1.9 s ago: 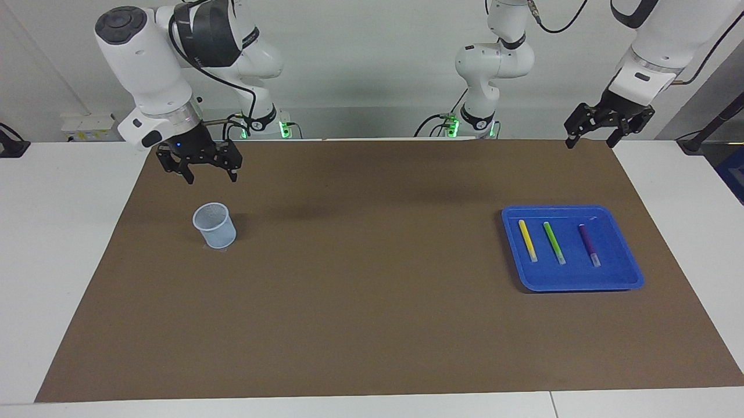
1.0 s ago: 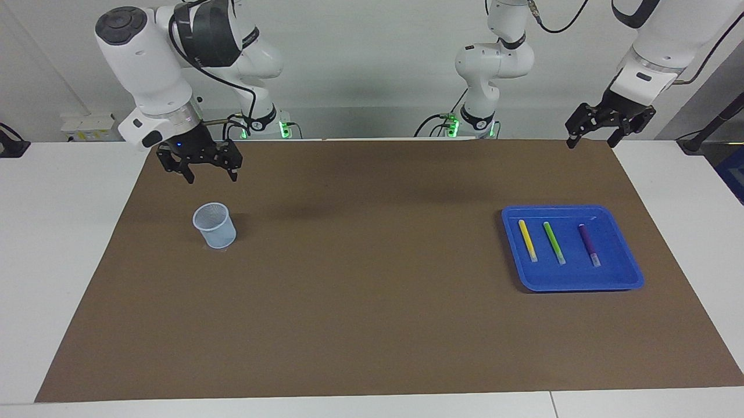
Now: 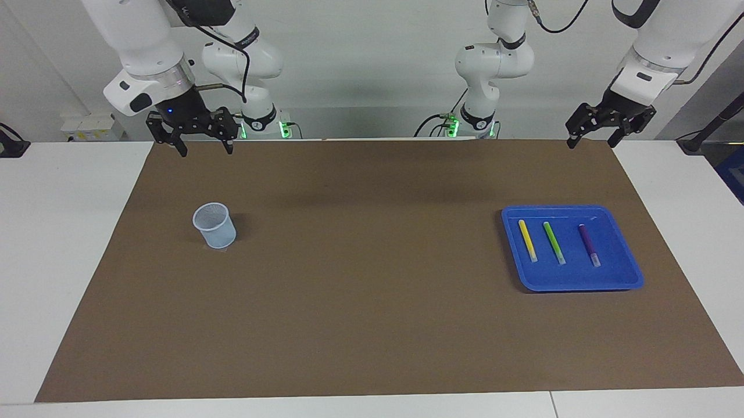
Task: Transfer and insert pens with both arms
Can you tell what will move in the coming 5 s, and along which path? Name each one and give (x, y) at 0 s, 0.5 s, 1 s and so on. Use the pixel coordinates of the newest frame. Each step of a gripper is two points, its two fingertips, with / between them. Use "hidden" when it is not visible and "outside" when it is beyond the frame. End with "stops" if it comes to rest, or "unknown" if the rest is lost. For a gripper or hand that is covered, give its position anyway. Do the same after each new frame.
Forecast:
robot's left gripper: (573, 145)/(611, 144) (570, 147)/(607, 145) (554, 163)/(589, 162) (544, 184)/(577, 182) (538, 212)/(570, 211) (530, 233)/(561, 230) (526, 246)/(555, 244) (524, 250)/(549, 248) (525, 251)/(544, 249) (532, 251)/(538, 250) (531, 248)/(537, 247)
robot's right gripper: (187, 154)/(229, 151) (187, 154)/(230, 152) (189, 155)/(231, 152) (227, 165)/(269, 155) (280, 165)/(317, 154) (318, 165)/(352, 154) (349, 167)/(381, 157) (376, 172)/(408, 161) (397, 179)/(429, 167) stops

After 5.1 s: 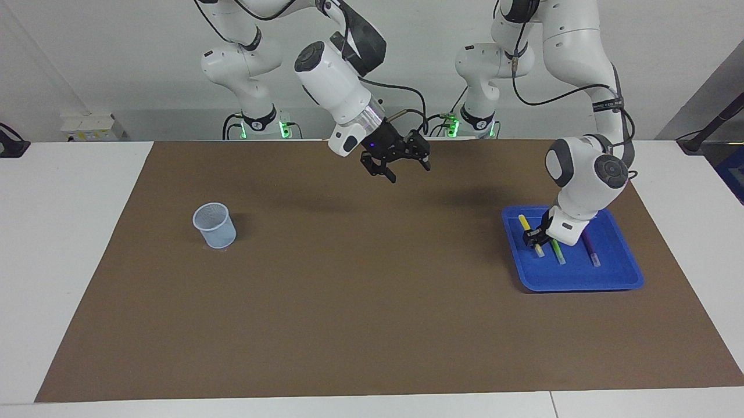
yellow pen: (531, 236) (526, 215) (487, 194) (472, 184) (468, 179) (465, 177) stops
robot's left gripper: (532, 246)/(538, 245) (532, 226)/(536, 222) (496, 207)/(498, 201) (477, 197)/(477, 190) (473, 192)/(473, 185) (470, 188)/(470, 181) stops
robot's right gripper: (396, 180)/(428, 169) (396, 181)/(428, 169) (408, 176)/(439, 164) (425, 164)/(455, 152) (437, 165)/(459, 156) (442, 167)/(461, 159) (445, 176)/(464, 168) (450, 172)/(466, 165) (453, 170)/(466, 165) stops

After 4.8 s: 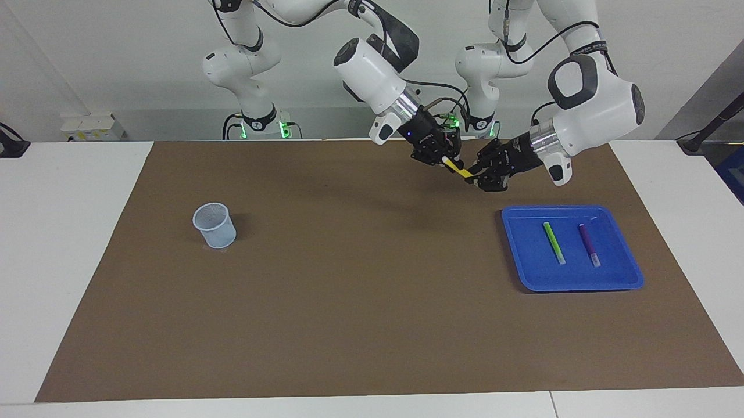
yellow pen: (463, 173) (462, 173) (434, 189) (364, 199) (267, 202) (215, 208) (209, 215) (215, 221) stops
robot's left gripper: (467, 183)/(467, 176) (468, 184)/(467, 173) (468, 182)/(467, 166) (474, 183)/(477, 170) (515, 186)/(523, 178) (551, 187)/(565, 185) (563, 199)/(580, 199) (563, 221)/(580, 221) (559, 238)/(574, 237) (553, 245)/(568, 244) (552, 250)/(566, 249)
robot's right gripper: (456, 170)/(462, 168) (456, 171)/(462, 168) (436, 187)/(442, 184) (369, 205)/(375, 202) (256, 198)/(263, 195) (202, 209)/(208, 205) (205, 209)/(211, 206) (203, 215)/(214, 208) (192, 218)/(221, 202) (207, 219)/(238, 199) (274, 204)/(307, 186)

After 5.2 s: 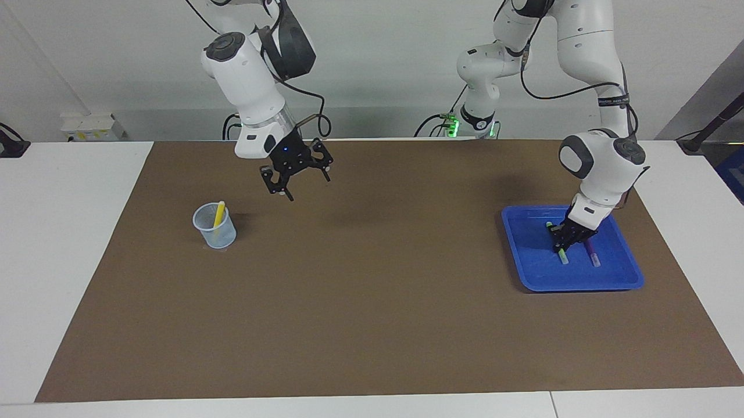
green pen: (557, 243) (555, 233) (552, 223) (520, 207) (494, 193) (479, 175) (472, 166) stops
robot's left gripper: (557, 250)/(563, 250) (555, 247)/(560, 246) (553, 231)/(557, 229) (523, 216)/(526, 212) (500, 204)/(500, 199) (483, 182)/(482, 177) (477, 176)/(476, 170) (475, 173)/(475, 168) stops
robot's right gripper: (293, 199)/(327, 181) (335, 189)/(367, 173) (388, 173)/(419, 160) (416, 168)/(446, 157) (417, 168)/(447, 157) (442, 159)/(470, 145) (454, 164)/(474, 155) (457, 165)/(470, 159) stops

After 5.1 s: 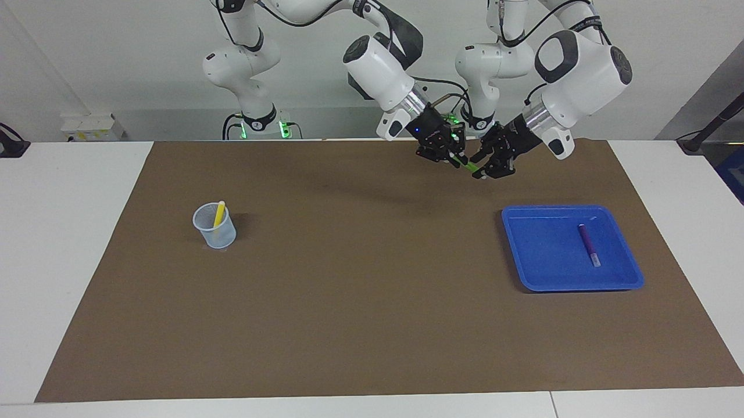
green pen: (467, 164) (442, 181) (392, 194) (314, 196) (223, 207) (213, 218) (214, 233) stops
robot's left gripper: (476, 177)/(473, 162) (472, 174)/(474, 162) (508, 175)/(518, 169) (545, 178)/(560, 177) (567, 202)/(583, 202) (574, 220)/(590, 221) (580, 232)/(597, 233) (580, 241)/(597, 241) (585, 246)/(592, 246) (585, 245)/(591, 245) (587, 233)/(593, 232)
robot's right gripper: (460, 166)/(467, 163) (439, 183)/(446, 180) (393, 199)/(399, 196) (305, 198)/(311, 194) (220, 211)/(226, 207) (210, 214)/(216, 210) (206, 220)/(224, 207) (240, 210)/(259, 197) (284, 201)/(303, 190) (330, 195)/(349, 186) (356, 191)/(375, 183)

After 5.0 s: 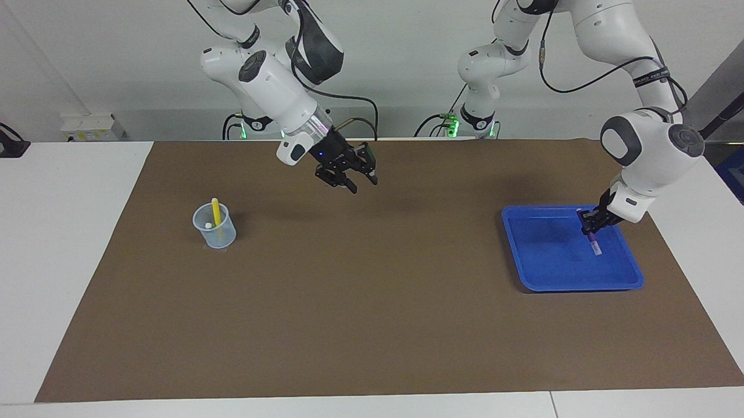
purple pen: (589, 233) (558, 218) (519, 207) (487, 195) (479, 182) (478, 178) (478, 177) (477, 176) (475, 178) (459, 189) (448, 195)
robot's left gripper: (586, 232)/(591, 231) (554, 218)/(558, 215) (517, 211)/(518, 206) (487, 200)/(487, 195) (478, 185)/(478, 180) (477, 181)/(477, 176) (477, 180)/(477, 175) (476, 180)/(476, 175) (473, 180)/(473, 173) (472, 179)/(473, 162) (493, 181)/(503, 166)
robot's right gripper: (357, 191)/(376, 183) (378, 186)/(396, 179) (405, 182)/(427, 171) (437, 173)/(461, 160) (448, 181)/(469, 168) (453, 176)/(475, 163) (460, 174)/(473, 166) (465, 171)/(471, 168) (464, 172)/(470, 169) (455, 182)/(461, 179) (420, 202)/(426, 198)

